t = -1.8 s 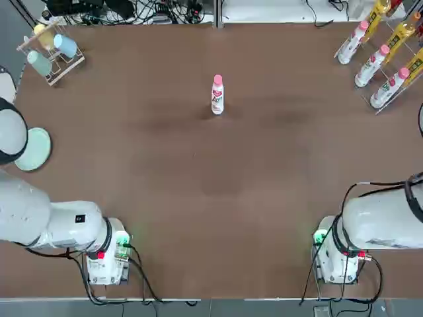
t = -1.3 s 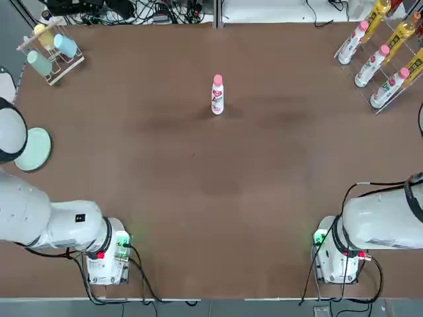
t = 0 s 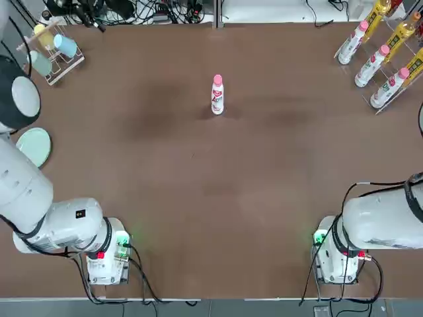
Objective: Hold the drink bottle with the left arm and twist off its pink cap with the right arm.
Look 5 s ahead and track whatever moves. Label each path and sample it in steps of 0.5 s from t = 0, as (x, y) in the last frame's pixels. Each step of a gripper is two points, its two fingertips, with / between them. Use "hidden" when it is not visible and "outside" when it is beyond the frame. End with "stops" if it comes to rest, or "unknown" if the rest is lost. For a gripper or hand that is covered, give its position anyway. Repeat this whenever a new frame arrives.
left gripper: (107, 11)/(104, 30) (137, 18)/(134, 39) (155, 29)/(151, 49) (171, 40)/(167, 60) (182, 52)/(177, 72) (192, 62)/(187, 82) (198, 67)/(194, 87) (204, 72)/(200, 92) (209, 75)/(206, 95) (211, 80)/(208, 99) (213, 82)/(210, 101)

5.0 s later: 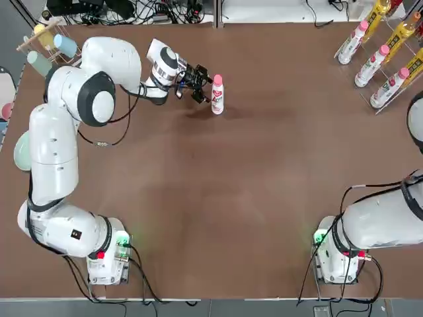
left gripper: (213, 82)/(210, 101) (214, 83)/(211, 102) (214, 83)/(211, 102) (213, 82)/(210, 102) (214, 83)/(211, 102) (216, 86)/(213, 105) (218, 89)/(213, 108) (218, 90)/(214, 109) (219, 92)/(214, 111) (220, 94)/(215, 112) (219, 98)/(216, 112)
right gripper: outside (306, 13)/(327, 11) (273, 30)/(296, 29) (249, 46)/(272, 46) (234, 57)/(256, 60) (226, 62)/(248, 68) (223, 66)/(243, 72) (221, 67)/(241, 73) (221, 67)/(241, 73) (221, 68)/(240, 74) (218, 69)/(237, 76)

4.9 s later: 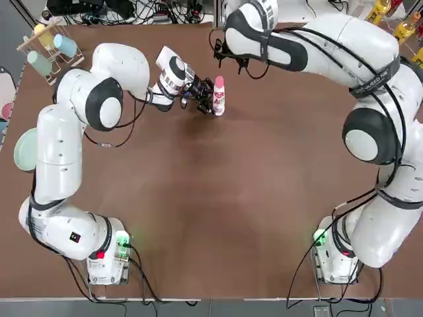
right gripper: (219, 68)/(239, 75) (214, 75)/(232, 81) (211, 79)/(227, 85) (212, 80)/(226, 85) (212, 81)/(225, 85) (213, 81)/(224, 85) (214, 82)/(224, 85) (215, 82)/(224, 85) (214, 82)/(224, 84) (214, 84)/(223, 83) (215, 86)/(223, 82)

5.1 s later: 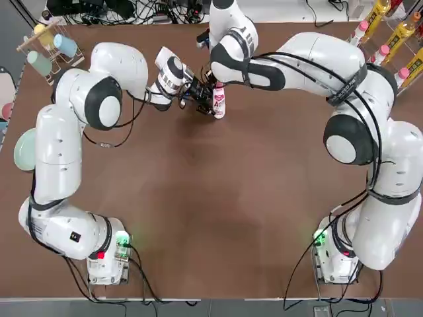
pink bottle cap: (219, 83) (219, 84) (220, 84) (220, 84) (220, 84) (220, 84) (220, 84) (221, 84) (224, 82) (232, 76) (240, 70)
right gripper: (215, 87)/(223, 82) (215, 87)/(223, 81) (216, 87)/(223, 81) (216, 88)/(223, 81) (217, 88)/(222, 81) (218, 88)/(222, 81) (218, 88)/(222, 81) (218, 88)/(222, 80) (222, 86)/(226, 79) (229, 80)/(233, 73) (237, 74)/(241, 67)

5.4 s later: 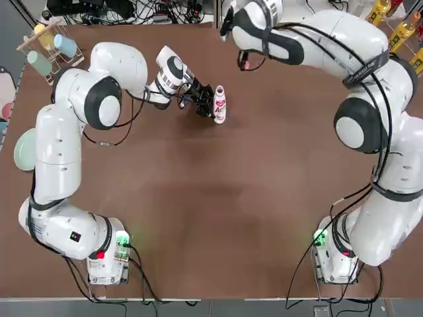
pink bottle cap: (246, 65) (269, 56) (281, 61) (277, 79) (265, 93) (258, 101) stops
left gripper: (219, 104)/(215, 118) (219, 105)/(213, 119) (218, 104)/(210, 123) (216, 104)/(207, 123) (210, 99)/(201, 116) (205, 93)/(197, 109) (196, 77)/(190, 95) (188, 61)/(182, 81) (170, 52)/(160, 69) (151, 42)/(138, 57) (128, 42)/(112, 52)
right gripper: (243, 69)/(247, 62) (266, 61)/(270, 54) (279, 65)/(282, 58) (274, 84)/(278, 77) (262, 97)/(266, 90) (258, 101)/(262, 93) (273, 82)/(277, 72) (288, 63)/(291, 50) outside outside outside

